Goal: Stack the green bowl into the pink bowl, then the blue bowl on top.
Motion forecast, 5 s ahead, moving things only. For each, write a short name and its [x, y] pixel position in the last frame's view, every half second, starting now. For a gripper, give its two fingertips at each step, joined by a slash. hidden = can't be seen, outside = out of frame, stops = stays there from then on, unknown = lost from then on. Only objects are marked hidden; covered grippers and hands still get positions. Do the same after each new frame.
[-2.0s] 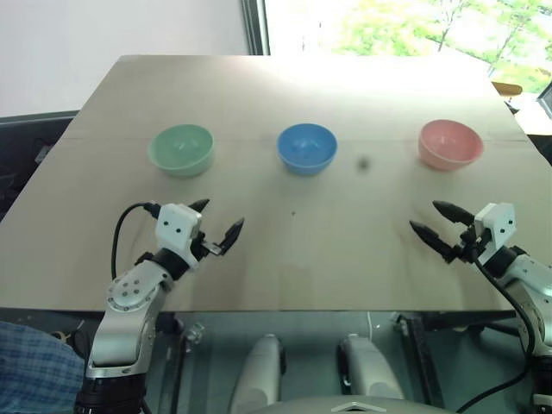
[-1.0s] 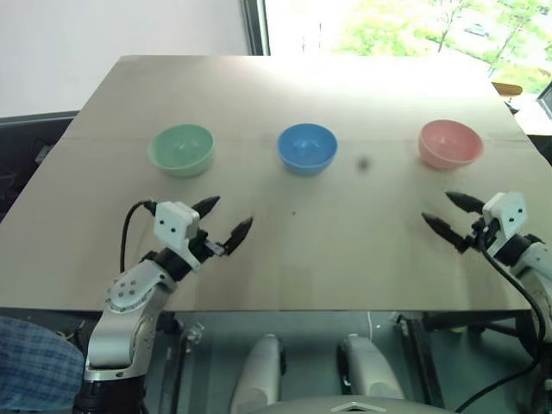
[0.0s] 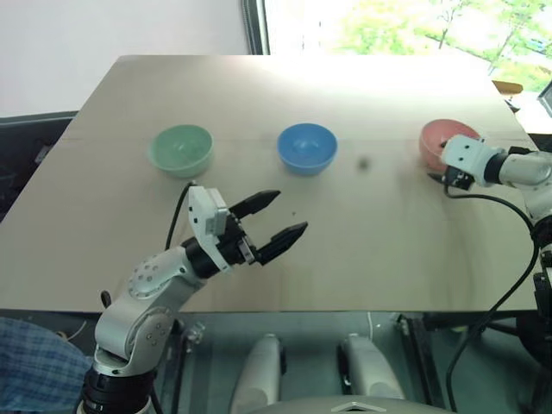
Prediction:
pink bowl: [450, 144] [444, 137] [398, 140] [364, 166] [348, 190] [337, 204] [332, 204] stops
green bowl: [182, 150] [182, 150] [182, 150] [182, 150] [182, 150] [182, 150] [182, 150] [182, 150] [183, 148] [185, 145] [221, 141]
left gripper: [280, 191]/[308, 223] [281, 191]/[310, 223] [279, 193]/[308, 224] [276, 193]/[304, 224] [270, 192]/[298, 223] [242, 180]/[271, 207] [195, 164]/[229, 184] [185, 158]/[215, 179] [195, 159]/[217, 176] [204, 160]/[215, 170] [243, 156]/[249, 166]
right gripper: [441, 145]/[427, 173] [431, 156]/[425, 167] [392, 162]/[388, 171] [369, 166]/[362, 185] [364, 152]/[353, 186] [392, 140]/[373, 175] [432, 151]/[413, 185] [431, 152]/[411, 187] [431, 153]/[411, 189] [432, 155]/[411, 191] [429, 157]/[409, 194]

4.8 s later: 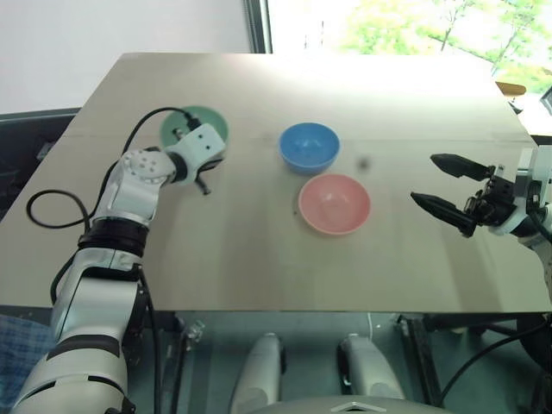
green bowl: [194, 134] [261, 153] [328, 172] [342, 186] [337, 189] [334, 193] stops
blue bowl: [307, 148] [307, 148] [306, 147] [306, 147] [306, 147] [306, 147] [306, 147] [306, 147] [303, 145] [296, 136] [303, 127]
left gripper: [217, 153]/[224, 159] [282, 162]/[286, 178] [347, 171]/[347, 196] [340, 146]/[347, 189] [275, 135]/[292, 171] [238, 130]/[258, 162] [271, 141]/[280, 175] [290, 148]/[290, 180] [296, 157]/[294, 177] [297, 159]/[295, 168] [304, 151]/[302, 161]
right gripper: [430, 157]/[411, 193] [428, 158]/[408, 194] [425, 159]/[405, 196] [424, 158]/[404, 196] [425, 161]/[405, 198] [428, 165]/[408, 200] [436, 168]/[414, 202] [451, 161]/[427, 194] [457, 161]/[431, 194] stops

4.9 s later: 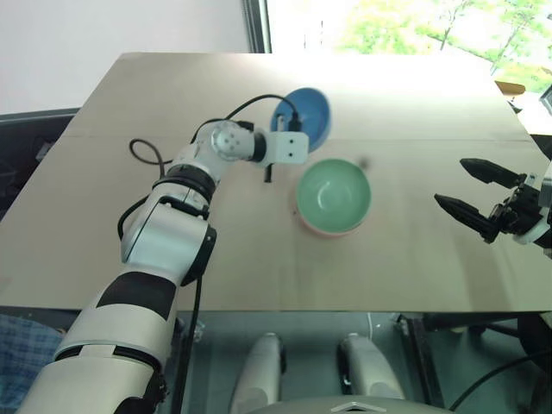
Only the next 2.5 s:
blue bowl: [301, 121] [313, 151] [326, 180] [334, 199] stops
left gripper: [302, 148]/[301, 155] [313, 165]/[305, 182] [324, 183]/[308, 210] [323, 191]/[301, 230] [261, 197]/[265, 230] [223, 201]/[244, 229]
right gripper: [460, 160]/[434, 195] [458, 162]/[433, 197] [457, 164]/[432, 199] [456, 168]/[432, 202] [459, 181]/[438, 212] [461, 188]/[441, 217]

